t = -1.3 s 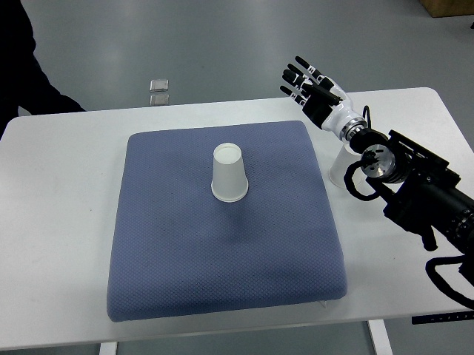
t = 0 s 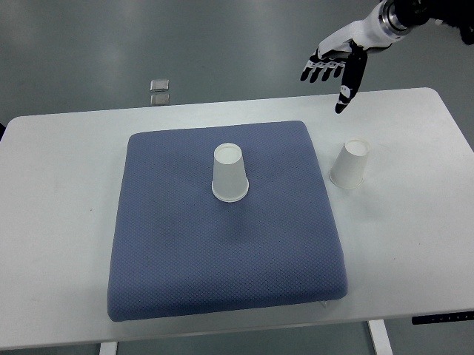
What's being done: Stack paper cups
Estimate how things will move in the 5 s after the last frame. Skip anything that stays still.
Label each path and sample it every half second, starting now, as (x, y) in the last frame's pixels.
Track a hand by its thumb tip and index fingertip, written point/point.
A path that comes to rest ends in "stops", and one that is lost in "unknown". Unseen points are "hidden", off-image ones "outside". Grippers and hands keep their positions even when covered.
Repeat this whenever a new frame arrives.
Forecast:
white paper cup: (350, 163) (350, 163) (350, 163) (350, 164) (350, 165) (354, 143) (382, 69) (275, 79) (229, 109) (225, 123) (228, 129)
black and white robot hand: (338, 112)/(302, 80) (371, 97)/(329, 66) (369, 127)/(334, 96) (363, 155)/(337, 126) (365, 166)/(346, 139) (370, 143)/(352, 119) (404, 66)/(378, 41) (298, 74)/(264, 49) (248, 105)/(215, 81) (244, 120)/(214, 97) (248, 126)/(218, 103)

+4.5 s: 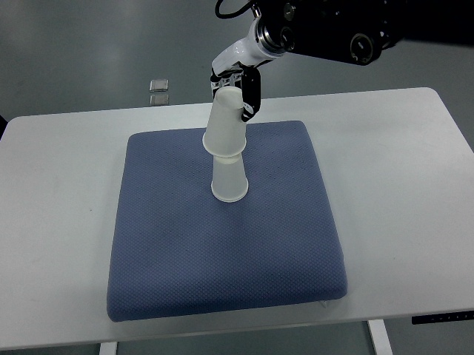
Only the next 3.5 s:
white paper cup: (225, 123) (228, 129) (232, 134) (233, 141) (231, 157) (230, 169) stops
black and white robot hand: (244, 120)/(214, 97) (248, 126)/(218, 103) (251, 132)/(222, 110) (253, 140)/(225, 117) (234, 138)/(203, 109) (227, 127)/(200, 96) (272, 81)/(271, 63) (299, 53)/(314, 43)

